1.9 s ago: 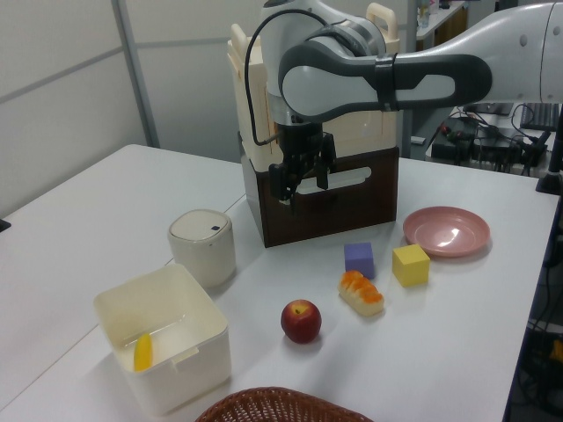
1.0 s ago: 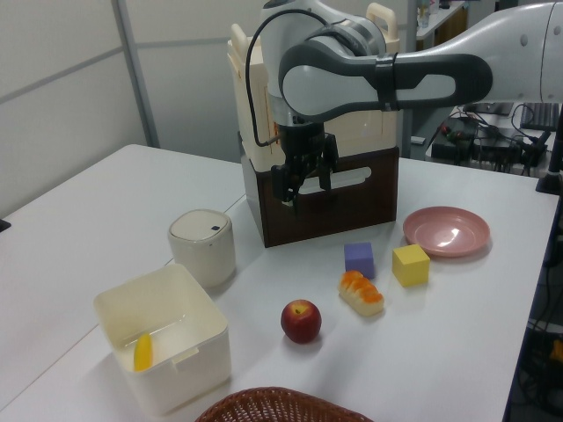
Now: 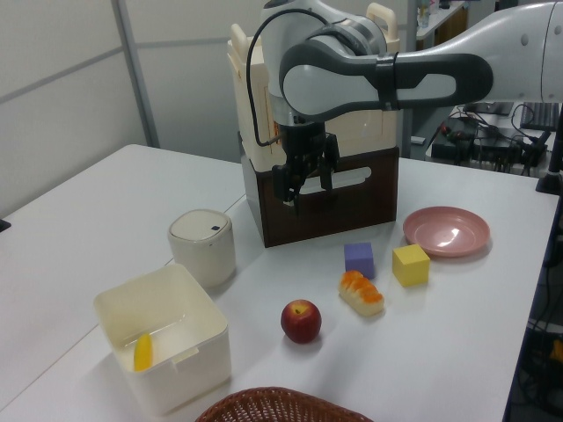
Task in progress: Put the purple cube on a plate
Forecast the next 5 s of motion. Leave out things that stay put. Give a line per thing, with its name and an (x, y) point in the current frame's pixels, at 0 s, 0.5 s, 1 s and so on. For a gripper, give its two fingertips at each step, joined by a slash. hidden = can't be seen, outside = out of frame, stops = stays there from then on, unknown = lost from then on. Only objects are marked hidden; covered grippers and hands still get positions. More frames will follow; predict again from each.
gripper: (326, 189)/(296, 213) (326, 189)/(296, 213) (332, 195)/(302, 220) (337, 207)/(309, 234) (356, 203)/(332, 229) (380, 202)/(364, 224) (381, 216)/(370, 238) (376, 231)/(366, 254) (374, 233)/(364, 257) (373, 238)/(363, 262) (375, 233)/(370, 256)

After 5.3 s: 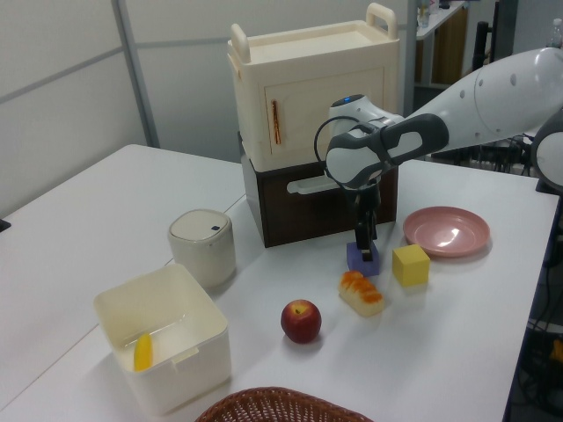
purple cube: (363, 258) (363, 260) (362, 262) (361, 258) (366, 247) (372, 242) (376, 242) (376, 245) (377, 256) (376, 262) (377, 251)
gripper: (373, 239)/(369, 260) (375, 244)/(371, 263) (368, 253)/(362, 272) (364, 257)/(360, 270) (374, 240)/(370, 252) (379, 237)/(375, 250) (381, 237)/(377, 251) (381, 237)/(376, 251) (384, 253)/(379, 267) (383, 255)/(376, 271) (382, 248)/(375, 264)

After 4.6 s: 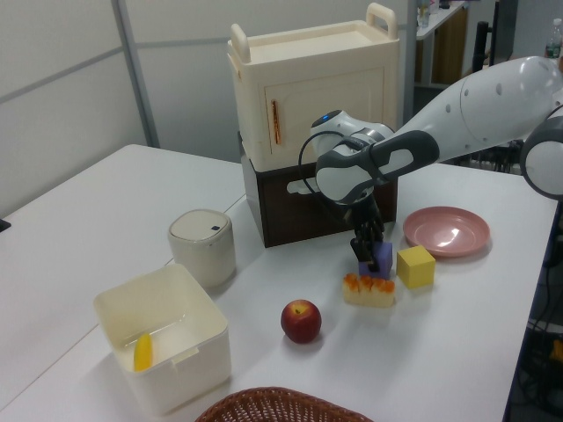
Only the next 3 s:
purple cube: (376, 261) (377, 248) (415, 215) (457, 228) (451, 225) stops
gripper: (383, 254)/(376, 270) (384, 242)/(377, 258) (421, 207)/(417, 220) (464, 188)/(460, 202) (442, 174)/(434, 192) (396, 170)/(379, 190) (390, 155)/(370, 177)

